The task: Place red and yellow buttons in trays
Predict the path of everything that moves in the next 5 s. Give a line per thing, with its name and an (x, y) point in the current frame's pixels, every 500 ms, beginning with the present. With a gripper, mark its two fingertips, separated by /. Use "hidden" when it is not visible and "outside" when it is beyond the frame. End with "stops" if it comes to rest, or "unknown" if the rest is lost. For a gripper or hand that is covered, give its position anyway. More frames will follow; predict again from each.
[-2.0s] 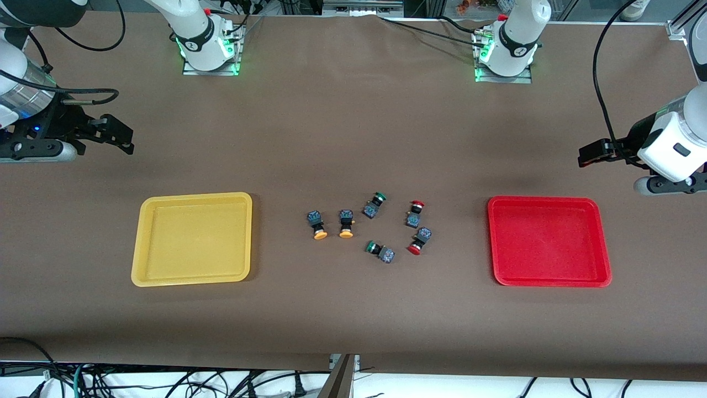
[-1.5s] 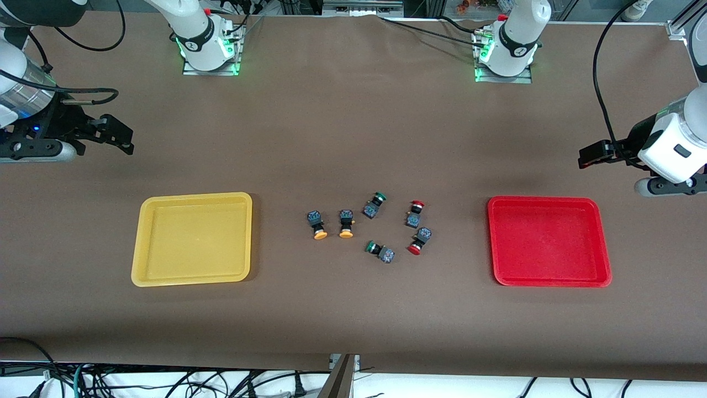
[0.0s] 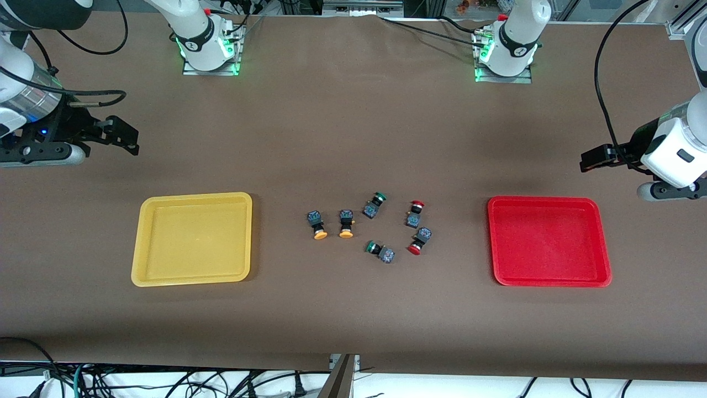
yellow push button: (317, 224) (317, 224) (317, 224) (317, 224) (317, 224) (317, 224) (308, 225) (256, 230) (210, 236) (213, 237) hidden
red push button: (414, 213) (414, 213) (414, 213) (414, 213) (414, 213) (414, 213) hidden hidden hidden hidden (504, 226)
robot's left gripper: (582, 167)/(625, 164) (582, 167)/(625, 164) (551, 192)/(591, 191) (457, 226)/(491, 230) (426, 243)/(457, 248) (401, 219)/(430, 225) (401, 213)/(429, 218) (399, 213)/(424, 217) (402, 213)/(415, 216) (412, 217)/(424, 219) (505, 229)/(519, 232)
robot's right gripper: (91, 155)/(136, 153) (104, 175)/(146, 174) (134, 192)/(173, 190) (225, 213)/(258, 204) (279, 219)/(308, 213) (305, 223)/(332, 217) (308, 227)/(323, 224) (243, 239)/(257, 236) (203, 236)/(217, 233) (199, 239)/(228, 236) (263, 222)/(293, 225)

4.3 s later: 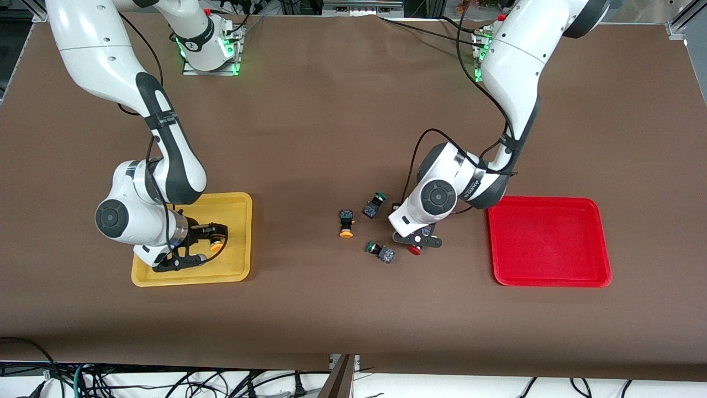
yellow push button: (346, 223) (346, 223) (346, 223) (346, 223) (346, 223) (315, 225) (279, 227) (241, 228) (234, 228) stops
red push button: hidden (479, 224) (559, 229) (574, 225) (578, 223) (576, 224) (574, 224) (574, 224) (574, 224) (574, 224) hidden
robot's left gripper: (404, 214)/(416, 216) (463, 223)/(476, 226) (552, 230)/(565, 232) (566, 225)/(579, 226) (571, 223)/(583, 224) (559, 230)/(587, 234) (497, 233)/(527, 245) (436, 239)/(463, 256) (415, 236)/(440, 253) (410, 231)/(432, 247) (431, 240)/(442, 248)
robot's right gripper: (198, 239)/(224, 235) (231, 230)/(261, 231) (308, 214)/(337, 219) (328, 211)/(355, 216) (332, 213)/(354, 217) (322, 222)/(334, 224) (246, 224)/(260, 223) (225, 221)/(238, 220) (211, 223)/(241, 222) (186, 212)/(221, 211) (126, 152)/(166, 151)

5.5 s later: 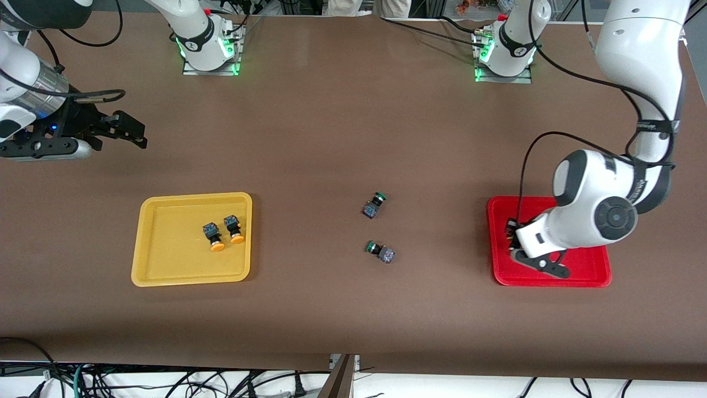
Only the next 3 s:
red push button: (516, 235) (529, 229) stops
robot's left gripper: (509, 234)/(522, 239) (521, 224)/(534, 228) (521, 223)/(537, 227) (541, 230)/(574, 238) (568, 228)/(606, 235) (597, 165)/(641, 165) (588, 145)/(633, 146)
robot's right gripper: (103, 147)/(144, 145) (94, 144)/(137, 142) (91, 138)/(135, 135) (82, 138)/(126, 136) (78, 138)/(123, 137) stops

